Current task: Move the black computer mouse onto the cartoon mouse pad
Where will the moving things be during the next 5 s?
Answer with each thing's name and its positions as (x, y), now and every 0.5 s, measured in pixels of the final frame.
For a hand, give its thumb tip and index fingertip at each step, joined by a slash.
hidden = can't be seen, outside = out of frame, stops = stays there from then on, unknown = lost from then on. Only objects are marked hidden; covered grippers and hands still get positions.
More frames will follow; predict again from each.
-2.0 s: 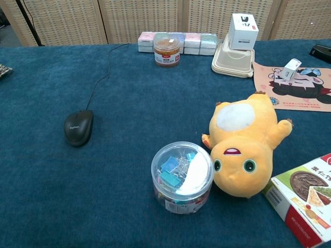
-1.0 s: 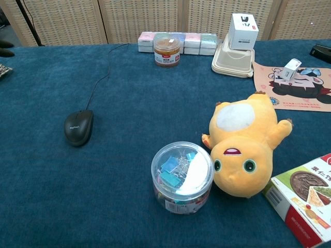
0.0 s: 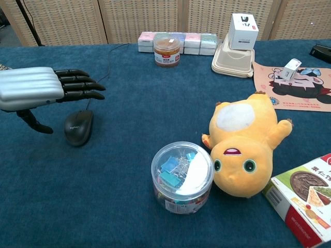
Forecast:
black computer mouse: (79, 128) (79, 127) (83, 120) (127, 76) (169, 73) (177, 95) stops
left robot hand: (53, 132)/(104, 98) (69, 135)/(115, 112) (73, 130)/(99, 118) (118, 87)/(144, 75) (161, 84)/(185, 72) (165, 88)/(209, 56) (138, 73)/(183, 25) outside outside outside outside
right robot hand: outside outside outside outside outside outside outside outside (262, 73)/(253, 17) (193, 91)/(187, 42) (165, 106)/(159, 59)

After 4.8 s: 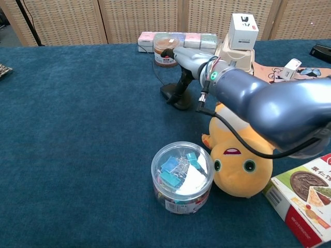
black computer mouse: (176, 96) (176, 96) (179, 93) (182, 90) (181, 83) (208, 51) (267, 36) (311, 43) (319, 60) (315, 72) (308, 81)
right robot hand: (167, 103)/(161, 56) (163, 110)/(157, 65) (174, 106)/(170, 63) (179, 102)/(178, 69) (176, 94)/(178, 72) (202, 63)/(205, 37) (259, 47)/(267, 22) (303, 52)/(313, 30) (311, 68)/(322, 48) (305, 79)/(317, 60) (299, 87)/(311, 68)

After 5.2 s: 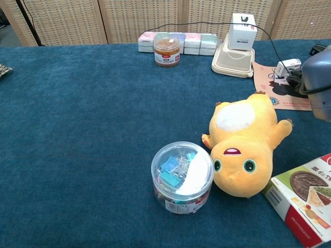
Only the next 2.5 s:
right robot hand: (295, 90)/(308, 71) (296, 91)/(309, 73) (290, 94)/(304, 73) (288, 94)/(310, 63) (275, 78)/(298, 41) outside

